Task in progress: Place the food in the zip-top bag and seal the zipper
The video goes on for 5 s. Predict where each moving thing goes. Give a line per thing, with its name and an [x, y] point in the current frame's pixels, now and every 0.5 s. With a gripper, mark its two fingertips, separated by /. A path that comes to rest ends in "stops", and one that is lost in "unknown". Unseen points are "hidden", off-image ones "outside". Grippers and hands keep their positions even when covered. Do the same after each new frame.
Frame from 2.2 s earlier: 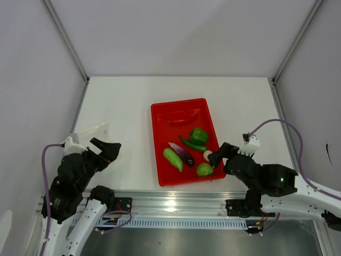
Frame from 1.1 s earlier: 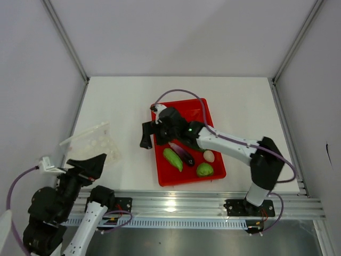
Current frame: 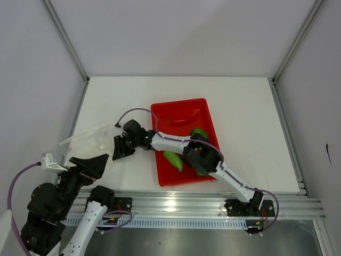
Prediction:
clear zip-top bag: [91, 148] [111, 131] [131, 128] [140, 164] [140, 167] [141, 165] [143, 165] [144, 166] [143, 167] [144, 166] [143, 160]
robot's left gripper: [95, 160]/[106, 153] [99, 156]/[113, 148] [110, 151]/[124, 143] [125, 146]/[137, 136] [125, 145]/[138, 132] [129, 141]/[138, 131] [120, 148]/[131, 136] [124, 151]/[134, 140] [130, 152]/[134, 148] [135, 151]/[135, 151] [136, 126]/[136, 126]
robot's right gripper: [114, 159]/[118, 157] [131, 142]/[131, 142] [143, 134]/[143, 134] [169, 174]/[169, 174] [167, 173]/[167, 173] [167, 173]/[167, 173] [168, 174]/[168, 174] [168, 175]/[168, 175] [168, 175]/[168, 175] [167, 176]/[169, 173] [159, 162]/[172, 151]

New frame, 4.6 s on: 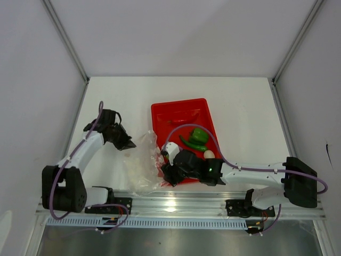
clear zip-top bag: [144, 164] [143, 159] [141, 153] [141, 150] [143, 151] [142, 154] [141, 156] [139, 153] [138, 156] [137, 157] [137, 154]
robot's left gripper: [135, 146]/[135, 146] [138, 126]/[138, 126] [146, 133]/[146, 133] [151, 138]/[151, 138] [151, 138]/[151, 138] [147, 141]/[147, 141] [144, 143]/[147, 144] [135, 147]/[135, 147] [134, 146]/[134, 146] [136, 147]/[136, 147] [135, 140]/[135, 140]
robot's right gripper: [164, 178]/[171, 169] [163, 153]/[177, 142] [155, 148]/[168, 142] [152, 145]/[164, 142] [155, 144]/[163, 143] [155, 146]/[155, 146] [150, 145]/[150, 145] [166, 140]/[166, 140] [165, 141]/[165, 141] [157, 140]/[170, 135] [185, 126]/[197, 123]

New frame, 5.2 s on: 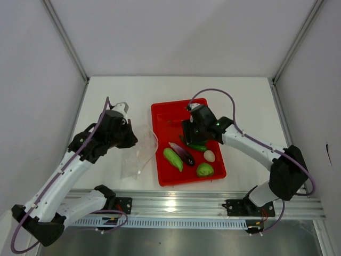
purple eggplant: [182, 154] [182, 154] [183, 151] [183, 141] [175, 134] [163, 145] [154, 146] [154, 146] [154, 144] [151, 152] [134, 155]
robot's left gripper: [136, 140]/[136, 140] [137, 142]/[137, 142] [138, 141]/[138, 141] [141, 141]/[141, 141] [143, 138]/[143, 138] [141, 139]/[141, 139] [141, 139]/[141, 139] [144, 140]/[144, 140] [147, 142]/[147, 142] stops
robot's right gripper: [185, 141]/[195, 138] [180, 150]/[188, 147] [177, 154]/[184, 150] [180, 136]/[187, 133] [170, 133]/[176, 134] [158, 141]/[163, 144] [149, 142]/[154, 146] [150, 142]/[156, 146] [150, 137]/[156, 140] [147, 142]/[160, 142] [151, 141]/[165, 141]

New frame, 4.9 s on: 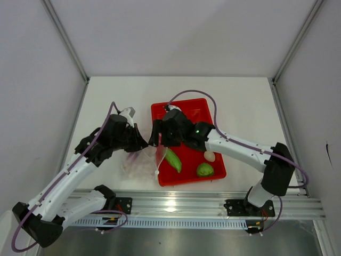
clear zip-top bag: [142, 155] [142, 152] [143, 144] [143, 152] [143, 152] [142, 152] [140, 153] [140, 153] [141, 151] stops
purple eggplant: [134, 156] [134, 153] [143, 142] [135, 155] [134, 155] [133, 156] [133, 156] [133, 156] [129, 154] stops
light green bitter gourd: [172, 160] [172, 160] [172, 160] [173, 159] [175, 145] [169, 136] [156, 143] [153, 147] [151, 146] [135, 159] [134, 161]
robot's left gripper: [147, 145]/[147, 145] [143, 141]/[143, 141] [137, 138]/[137, 138] [142, 140]/[142, 140] stops
robot's right gripper: [149, 143]/[163, 143] [175, 129]/[188, 130] [178, 147]/[191, 147] [168, 162]/[179, 159] [173, 152]/[181, 150] [166, 139]/[174, 138] [149, 145]/[155, 147] [150, 150]/[157, 154] [146, 146]/[154, 150] [145, 149]/[159, 153] [172, 121]/[184, 125]

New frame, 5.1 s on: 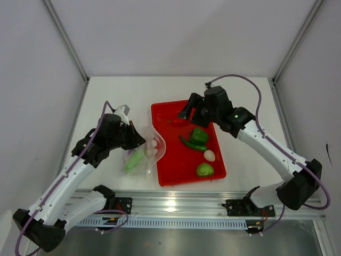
red chili pepper: [184, 119] [184, 119] [184, 119] [184, 119] [184, 119] [184, 120] [184, 120] [182, 124] [179, 128] [166, 141] [159, 154]
robot's right gripper: [178, 116]/[190, 121] [183, 111]/[192, 118] [182, 108]/[188, 117] [183, 109]/[187, 118] [185, 109]/[190, 118] [182, 115]/[187, 124] [182, 120]/[183, 124] [182, 116]/[185, 120] [178, 128]/[182, 129] [163, 142]/[166, 144] [158, 158]/[162, 160]

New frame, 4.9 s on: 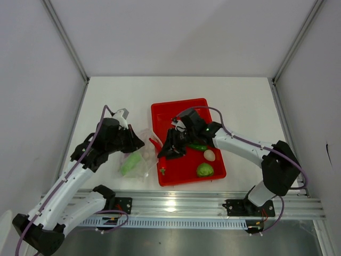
red chili pepper: [160, 155] [155, 148] [151, 149] [142, 156] [136, 161] stops
green bell pepper: hidden [199, 137] hidden hidden hidden [199, 137] [199, 137] [198, 133] [199, 131] [199, 131] [197, 129]
robot's right gripper: [158, 157]/[162, 159] [153, 149]/[157, 152] [150, 153]/[155, 154] [144, 155]/[152, 155] [146, 153]/[159, 153] [186, 125]/[199, 124] [200, 143]/[208, 136] [197, 154]/[200, 147] [194, 150]/[197, 142] [195, 147]/[198, 139] [194, 143]/[197, 135]

